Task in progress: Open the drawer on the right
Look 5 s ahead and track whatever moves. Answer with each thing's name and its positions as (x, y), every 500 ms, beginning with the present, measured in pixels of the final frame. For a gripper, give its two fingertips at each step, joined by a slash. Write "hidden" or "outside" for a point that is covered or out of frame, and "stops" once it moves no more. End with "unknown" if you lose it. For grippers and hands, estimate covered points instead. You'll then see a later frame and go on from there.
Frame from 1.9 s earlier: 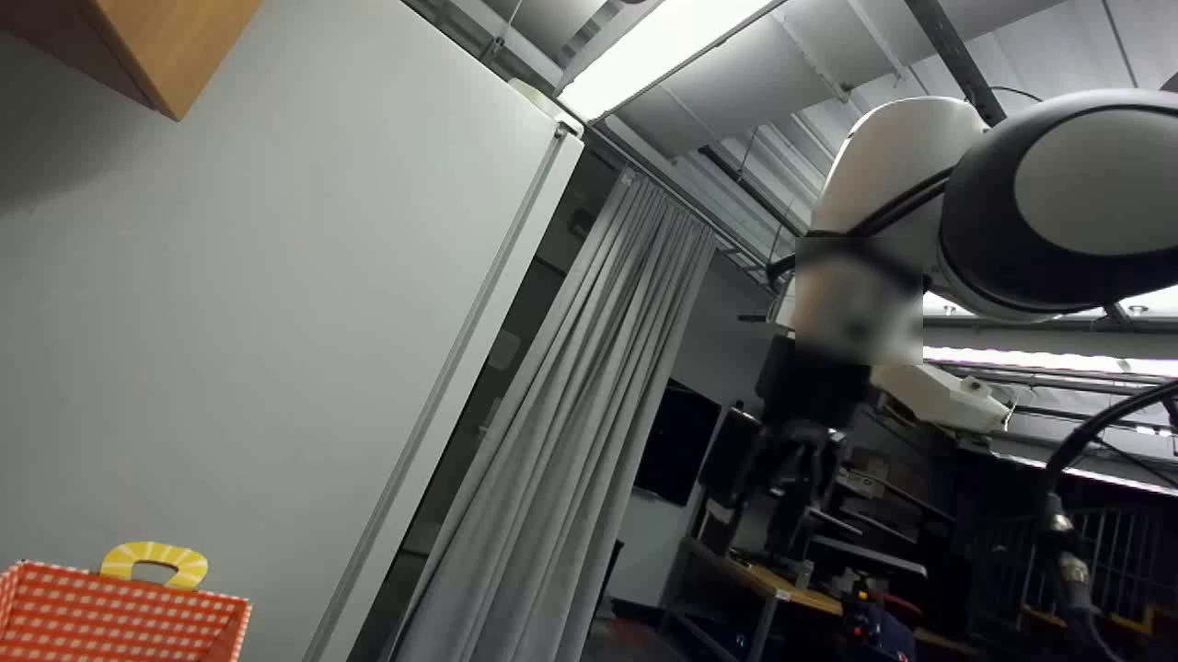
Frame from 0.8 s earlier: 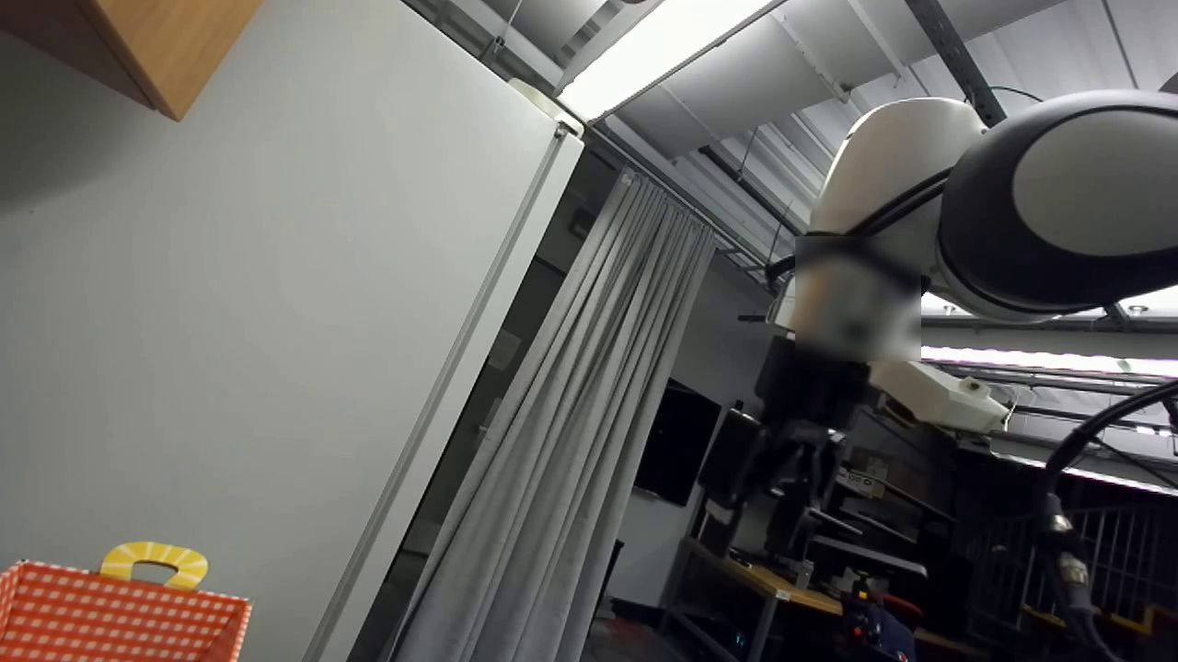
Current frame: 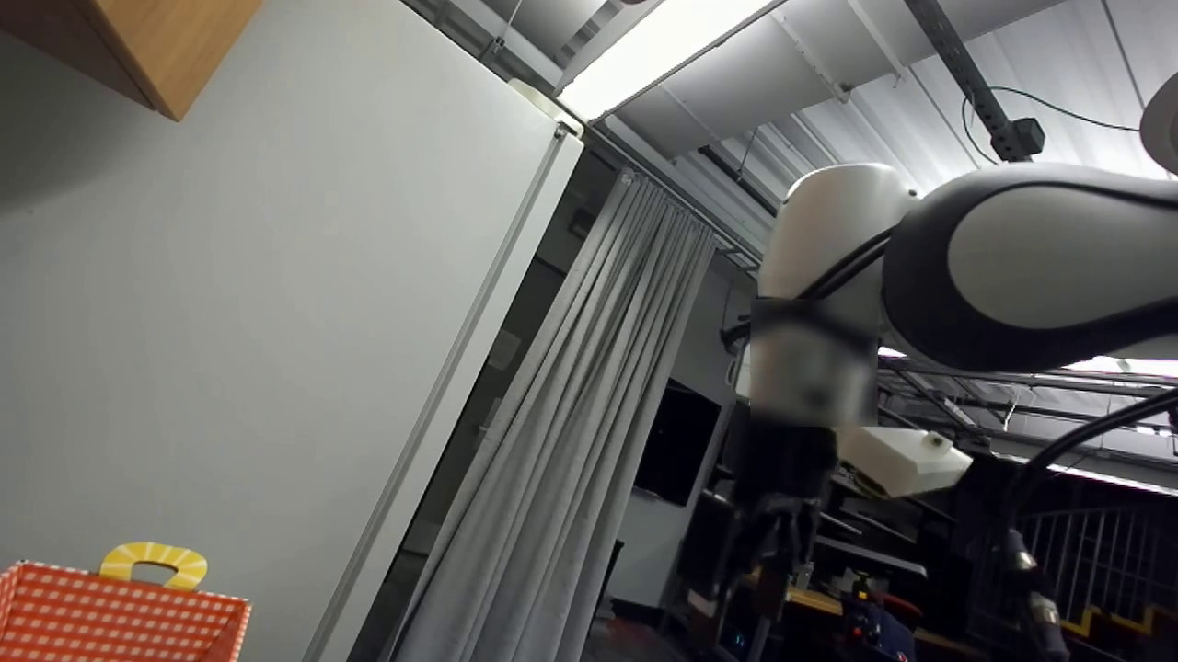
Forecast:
gripper: (763, 608)/(702, 634) outside outside outside outside outside outside outside outside outside outside

